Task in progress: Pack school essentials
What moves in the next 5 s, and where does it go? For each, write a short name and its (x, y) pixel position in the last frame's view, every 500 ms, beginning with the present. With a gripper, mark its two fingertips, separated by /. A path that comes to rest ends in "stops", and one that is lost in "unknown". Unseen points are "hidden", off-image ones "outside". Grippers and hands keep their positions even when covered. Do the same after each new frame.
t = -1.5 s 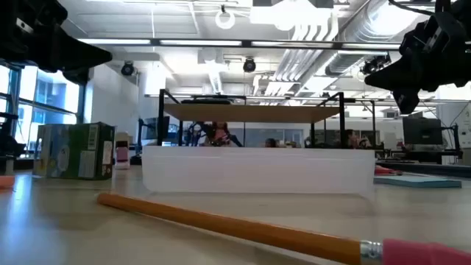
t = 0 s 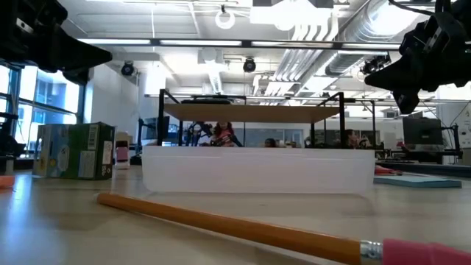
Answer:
robot's left gripper: (110, 48)/(110, 48) (110, 48)/(110, 48) (110, 48)/(110, 48) (110, 48)/(110, 48) (110, 48)/(110, 48) (110, 48)/(110, 48) (110, 46)/(110, 45) (113, 53)/(111, 47) (116, 47)/(110, 29) outside (110, 0)/outside

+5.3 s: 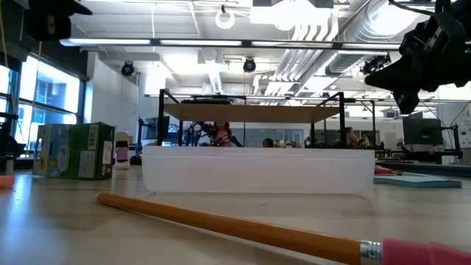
teal pencil with orange eraser cap: (6, 182) (6, 182) (6, 182) (6, 182) (6, 182) (6, 182) (6, 182) (9, 179) (15, 171) (51, 116) (131, 74)
robot's left gripper: (89, 5)/outside (34, 43)/(42, 25) (3, 96)/(19, 87) (3, 138)/(24, 132) outside/(21, 153) outside/(6, 165) outside outside outside/(3, 161) (69, 102)/(72, 99) (210, 51)/(213, 47)

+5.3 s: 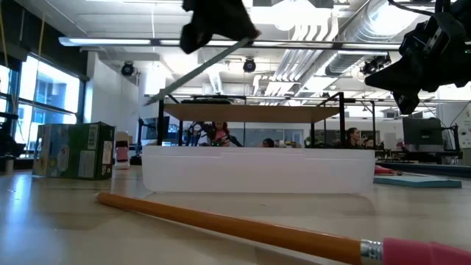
teal pencil with orange eraser cap: (201, 69) (214, 95) (224, 115) (226, 120) (226, 123) (228, 122) hidden hidden hidden hidden hidden
robot's left gripper: (254, 31)/(256, 28) (272, 45)/(274, 42) (281, 76)/(283, 73) (276, 82)/(278, 78) (273, 85)/(276, 81) (275, 83)/(278, 77) (274, 80)/(281, 66) (256, 25)/(260, 7) (182, 18)/(186, 3) (128, 53)/(136, 40) (101, 54)/(108, 39)
robot's right gripper: (365, 83)/(365, 83) (365, 83)/(365, 83) (365, 83)/(365, 83) (365, 83)/(365, 83) (365, 83)/(365, 83) (365, 83)/(365, 83) (365, 83)/(365, 83) (365, 83)/(365, 83) (365, 83)/(365, 83) (365, 83)/(365, 83) (369, 60)/(368, 65)

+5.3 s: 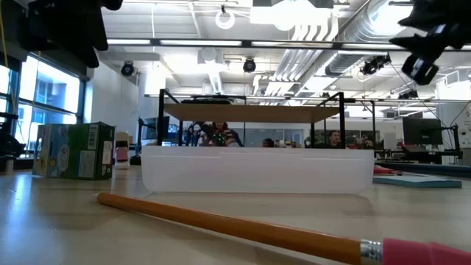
robot's left gripper: (97, 54)/(104, 39) (103, 58)/(110, 44) (105, 58)/(112, 44) (104, 57)/(112, 43) (104, 57)/(112, 43) (105, 57)/(111, 43) (105, 57)/(111, 43) (105, 57)/(112, 43) (100, 66)/(107, 53) (109, 66)/(113, 54) (123, 61)/(123, 49)
robot's right gripper: (399, 27)/(392, 42) (435, 20)/(427, 37) outside outside outside outside outside outside outside outside (377, 76)/(374, 79)

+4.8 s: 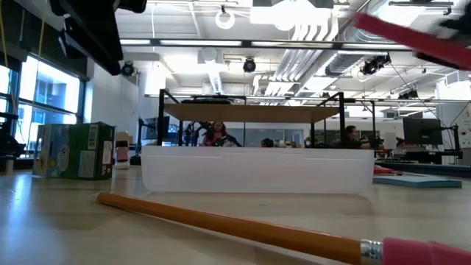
pink pen: (425, 43) (296, 67) (255, 96) (259, 123) hidden hidden hidden hidden hidden hidden hidden
robot's left gripper: (119, 62)/(121, 50) (125, 61)/(123, 49) (125, 60)/(123, 49) (137, 42)/(136, 24) (144, 32)/(141, 12) (122, 46)/(118, 9) (74, 23)/outside outside outside outside outside
robot's right gripper: outside (287, 81)/(288, 84) (282, 113)/(282, 114) (299, 155)/(297, 155) (311, 154)/(302, 156) (294, 102)/(297, 112) (283, 72)/(291, 83) (299, 84)/(304, 92) (310, 89)/(314, 96) (324, 96)/(326, 102) (325, 99)/(326, 103)

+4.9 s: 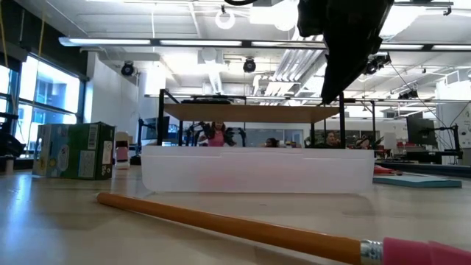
red eraser: hidden hidden hidden hidden hidden hidden hidden hidden (74, 127) (217, 111) (216, 132)
robot's left gripper: outside outside outside outside outside outside outside outside (88, 107)/(82, 102) (217, 103)/(218, 101) (217, 124)/(217, 122)
robot's right gripper: (325, 99)/(326, 103) (324, 99)/(324, 103) (323, 98)/(324, 103) (325, 98)/(326, 103) (324, 98)/(325, 103) (324, 98)/(325, 103) (327, 99)/(327, 104) (327, 97)/(328, 102) (322, 66)/(326, 74) (328, 60)/(334, 67) (332, 71)/(340, 76)

